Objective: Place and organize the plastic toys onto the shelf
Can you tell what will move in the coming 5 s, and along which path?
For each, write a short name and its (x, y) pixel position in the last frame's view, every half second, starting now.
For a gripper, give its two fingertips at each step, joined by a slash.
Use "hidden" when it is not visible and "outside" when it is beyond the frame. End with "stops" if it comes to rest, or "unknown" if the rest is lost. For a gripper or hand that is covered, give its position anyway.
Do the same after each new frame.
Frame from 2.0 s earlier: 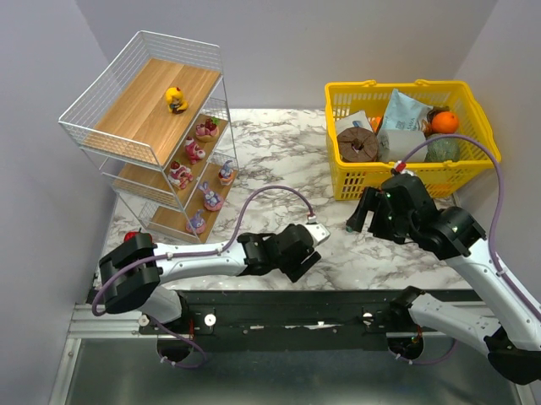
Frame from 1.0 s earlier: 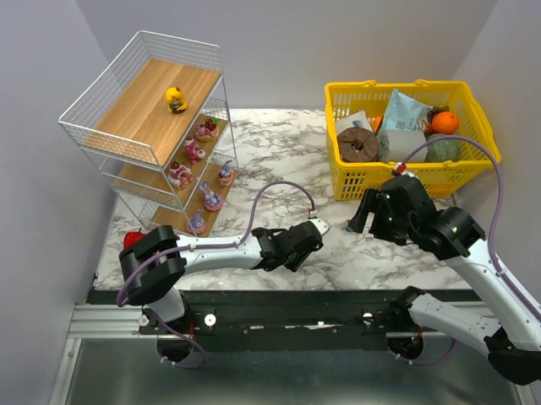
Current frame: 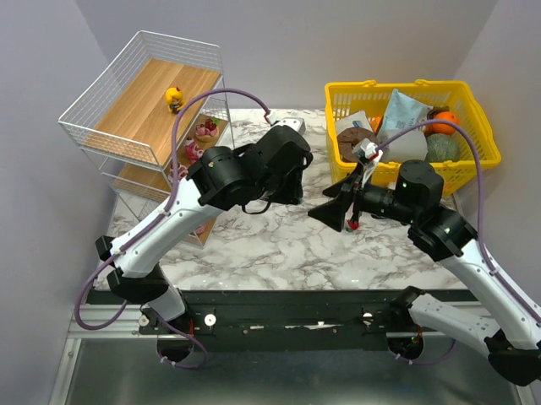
robot's left gripper: (289, 192)/(300, 194) (290, 192)/(301, 193) (287, 189)/(299, 190) (281, 187)/(304, 189) (279, 169)/(304, 181) (298, 171)/(314, 189) (298, 180)/(309, 195) (301, 187)/(308, 196) (288, 181)/(296, 188) (227, 140)/(240, 144) (172, 107)/(187, 109)
robot's right gripper: (309, 211)/(322, 192) (290, 207)/(297, 191) (289, 201)/(291, 196) (287, 201)/(290, 196) (288, 203)/(288, 199) (289, 215)/(287, 212) (296, 221)/(294, 217) (295, 221)/(293, 217) (295, 221)/(289, 208) (291, 215)/(296, 204) (287, 218)/(298, 209)

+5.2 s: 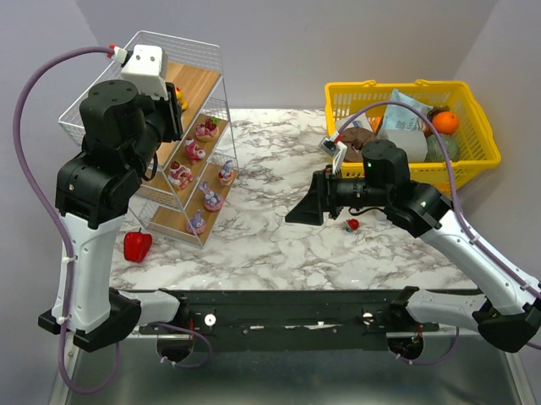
robot's left gripper: (164, 106)/(178, 107) (155, 112)/(169, 114) (152, 114)/(166, 117) (153, 115)/(167, 118) (155, 116)/(168, 119) (155, 116)/(168, 119) (152, 115)/(170, 119) (146, 114)/(173, 120) (130, 98)/(175, 109) (203, 98)/(235, 127) (304, 144)/(326, 180)
robot's right gripper: (286, 218)/(297, 209) (282, 218)/(294, 210) (278, 219)/(290, 212) (277, 218)/(289, 211) (275, 217)/(287, 211) (275, 217)/(287, 210) (274, 215)/(286, 210) (273, 213)/(285, 207) (279, 204)/(294, 202) (332, 208)/(356, 212) (342, 230)/(366, 235)

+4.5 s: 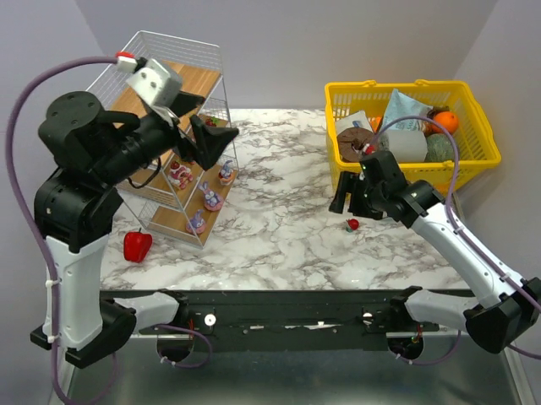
red-haired doll: (352, 225) (352, 225) (350, 226) (339, 230) (305, 245) hidden (305, 234) (305, 234) (305, 234) hidden hidden
robot's left gripper: (203, 98)/(236, 127) (304, 144)/(326, 180) (313, 171)/(336, 202) (304, 172)/(328, 202) (299, 181)/(324, 209) (290, 181)/(316, 207) (292, 181)/(318, 206) (293, 215)/(313, 233) (301, 224)/(314, 241) (304, 229)/(312, 239) (304, 231)/(311, 241)
robot's right gripper: (332, 208)/(357, 212) (342, 230)/(366, 235) (342, 220)/(359, 222) (337, 229)/(346, 229) (300, 242)/(308, 237) (298, 237)/(311, 227) (299, 232)/(316, 226) (328, 255)/(334, 257) (338, 255)/(354, 259) (344, 255)/(360, 260) (344, 254)/(360, 260)

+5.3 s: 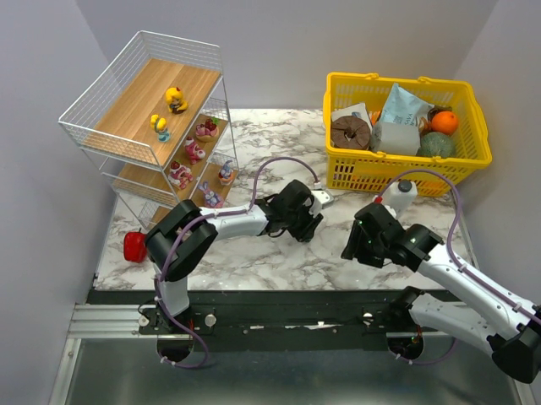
robot's left gripper: (307, 229)/(313, 237) (303, 213)/(311, 219) (284, 134)/(297, 137) (225, 99)/(240, 100) (193, 76)/(210, 76) (188, 73)/(203, 74) (192, 74)/(207, 76) (191, 76)/(206, 78) (191, 76)/(206, 77) (192, 74)/(207, 76) (191, 75)/(211, 77)
robot's right gripper: (344, 254)/(360, 260) (342, 250)/(358, 255) (340, 244)/(356, 250) stops

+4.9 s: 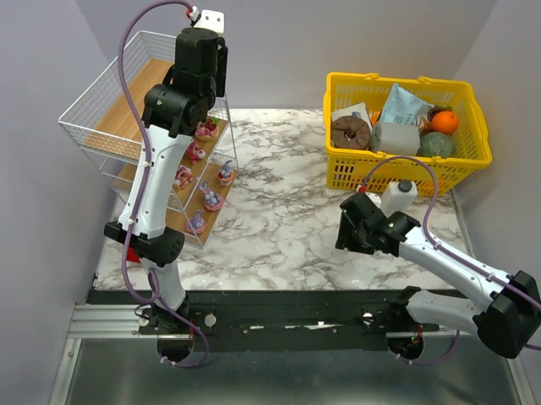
robot's left gripper: (190, 74)/(211, 77) (190, 74)/(212, 77) (190, 66)/(215, 69) (192, 58)/(216, 60) (223, 69)/(223, 69) (228, 82)/(228, 82) (220, 83)/(220, 83) (211, 82)/(211, 82) (206, 85)/(206, 85) (213, 88)/(213, 88) (203, 85)/(240, 91)
robot's right gripper: (338, 244)/(354, 247) (338, 244)/(354, 247) (338, 245)/(354, 248) (337, 243)/(353, 246) (336, 244)/(352, 247) (336, 244)/(352, 247) (336, 245)/(352, 247) (336, 245)/(352, 247) (336, 245)/(352, 247) (335, 242)/(352, 244) (324, 216)/(352, 218)

